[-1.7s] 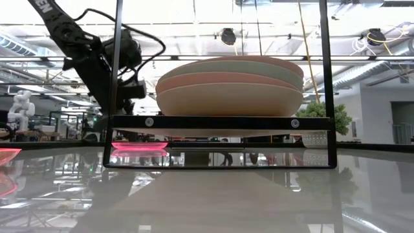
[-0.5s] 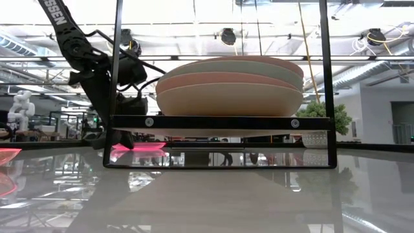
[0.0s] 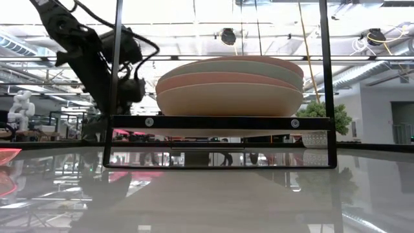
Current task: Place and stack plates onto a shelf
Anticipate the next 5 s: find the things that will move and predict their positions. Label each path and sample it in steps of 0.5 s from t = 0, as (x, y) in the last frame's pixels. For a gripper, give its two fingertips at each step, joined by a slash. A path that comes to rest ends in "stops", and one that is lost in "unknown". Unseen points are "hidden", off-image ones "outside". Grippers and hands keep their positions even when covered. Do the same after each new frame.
translucent pink plate: (140, 131) (144, 109) (153, 91) (165, 78) (176, 61) (179, 59) (181, 59) (182, 59) (184, 56) (184, 49) (190, 55)
robot's left gripper: (133, 131)/(133, 132) (127, 111)/(126, 111) (126, 97)/(126, 97) (136, 83)/(136, 83) (145, 70)/(144, 70) (146, 69)/(146, 69) (147, 72)/(147, 73) (148, 68)/(148, 69) (149, 67)/(149, 67) (160, 49)/(157, 55) (170, 26)/(161, 45)
robot's right gripper: outside outside outside (224, 24)/(221, 22) (220, 43)/(218, 39) (222, 58)/(218, 52) (222, 43)/(217, 33) (219, 56)/(214, 48) (219, 57)/(218, 56) stops

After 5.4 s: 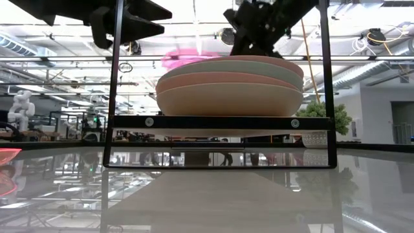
robot's left gripper: (171, 15)/(164, 30) (164, 33)/(156, 43) (160, 41)/(149, 48) (159, 41)/(148, 49) (159, 41)/(148, 49) (159, 42)/(147, 50) (157, 47)/(145, 54) (156, 48)/(143, 54) (148, 52)/(129, 56) (117, 72)/(80, 71) (40, 84)/outside
robot's right gripper: (225, 71)/(225, 71) (233, 90)/(233, 90) (235, 101)/(235, 101) (237, 107)/(236, 107) (237, 108)/(237, 108) (238, 110)/(235, 105) (239, 111)/(235, 106) (240, 111)/(236, 106) (241, 102)/(237, 96) (255, 63)/(251, 63) (269, 52)/(263, 55)

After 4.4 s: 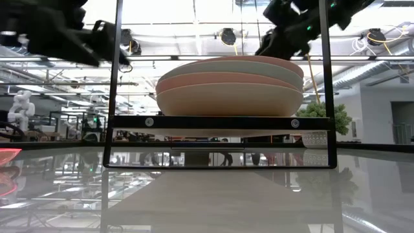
translucent orange plate: (5, 156) (5, 156) (5, 156) (5, 156) (5, 156) (5, 156) (5, 157) (5, 157) (5, 157) (5, 154) (7, 118)
robot's left gripper: (130, 63)/(101, 64) (55, 82)/outside outside outside outside outside outside outside outside outside outside
robot's right gripper: (249, 68)/(246, 66) (267, 54)/(262, 56) (274, 48)/(267, 51) (276, 44)/(268, 48) stops

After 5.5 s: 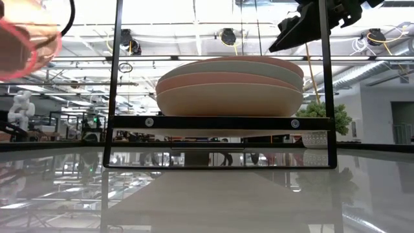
translucent orange plate: (17, 40) (34, 6) (68, 6) (110, 7) (149, 16) (160, 51) (178, 65) (189, 75) (192, 79) hidden hidden
robot's left gripper: outside (4, 27)/(4, 26) (76, 40)/(76, 40) (110, 23)/(110, 23) (130, 35)/(130, 35) (138, 59)/(138, 59) (153, 72)/(153, 72) (165, 85)/(165, 84) (168, 90)/(168, 90) (170, 93)/(170, 93) (169, 96)/(169, 95)

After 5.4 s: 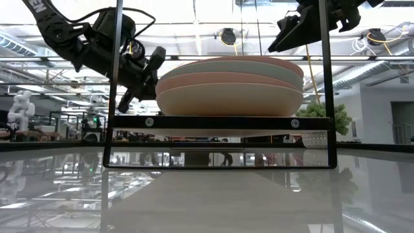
robot's left gripper: (172, 99)/(172, 99) (173, 98)/(173, 98) (173, 97)/(174, 96) (171, 97)/(172, 95) (171, 93)/(172, 91) (183, 97)/(184, 96) (191, 98)/(192, 96) (176, 68)/(177, 67) (145, 57)/(145, 57) (134, 60)/(134, 60) (123, 78)/(123, 78)
robot's right gripper: (277, 49)/(269, 50) (277, 49)/(269, 50) (277, 49)/(269, 50) (275, 47)/(267, 48) (275, 46)/(267, 47) (275, 46)/(267, 46) (278, 49)/(270, 51) (270, 39)/(264, 43) (271, 30)/(270, 30) (283, 43)/(283, 43) (296, 62)/(296, 62)

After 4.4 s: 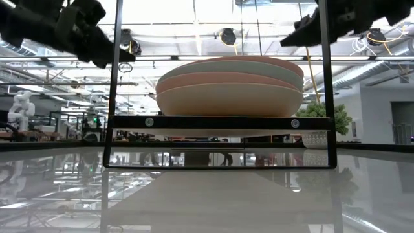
robot's left gripper: (135, 58)/(135, 58) (126, 74)/(126, 74) (121, 80)/(121, 80) (120, 71)/(120, 71) (117, 68)/(117, 68) (113, 71)/(113, 71) (110, 64)/(110, 64) (103, 65)/(103, 65) (102, 61)/(102, 61) (101, 61)/(101, 61) (101, 57)/(101, 57)
robot's right gripper: (281, 39)/(281, 39) (294, 60)/(294, 60) (306, 72)/(306, 72) (315, 77)/(315, 77) (319, 74)/(319, 74) (324, 64)/(324, 64) (326, 60)/(326, 60) stops

